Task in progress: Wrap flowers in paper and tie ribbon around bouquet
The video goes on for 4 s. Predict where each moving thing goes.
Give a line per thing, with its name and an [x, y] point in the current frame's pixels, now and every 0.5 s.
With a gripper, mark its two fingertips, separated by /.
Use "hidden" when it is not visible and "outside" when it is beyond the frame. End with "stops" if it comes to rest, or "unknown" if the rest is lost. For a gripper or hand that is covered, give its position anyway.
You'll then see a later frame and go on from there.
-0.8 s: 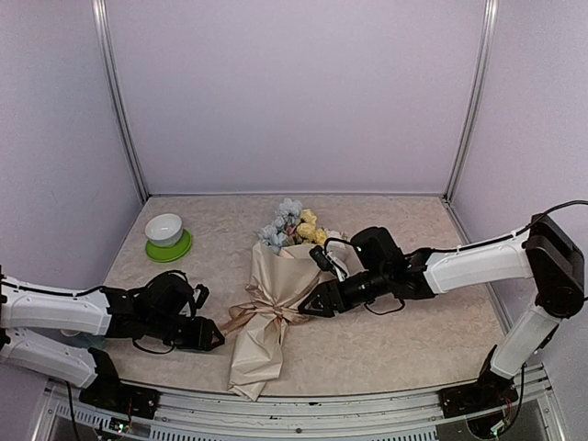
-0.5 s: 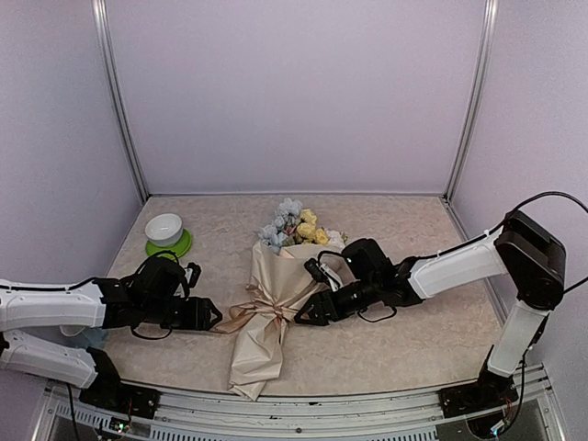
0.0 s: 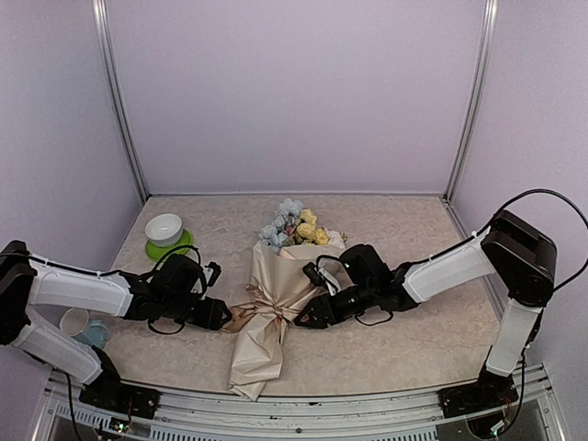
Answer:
paper-wrapped flower bouquet: [281, 292] [281, 292] [282, 291] [283, 291] [284, 292] [286, 293] [287, 293] [299, 300] [300, 300]
tan satin ribbon: [263, 312] [264, 312] [267, 309] [268, 310] [270, 311] [274, 313] [278, 315] [293, 320] [293, 321]
robot's left gripper: [212, 312]/[230, 316] [232, 312]/[234, 313] [233, 294]/[233, 294] [229, 292]/[229, 292] [230, 297]/[230, 297] [231, 300]/[231, 300] [249, 328]/[249, 328] [254, 337]/[271, 357] [176, 249]/[209, 247]
robot's right gripper: [295, 323]/[306, 320] [299, 322]/[300, 322] [305, 334]/[305, 334] [310, 343]/[310, 343] [314, 344]/[314, 344] [316, 345]/[316, 345] [320, 335]/[321, 335] [332, 317]/[356, 314] [403, 234]/[430, 243]

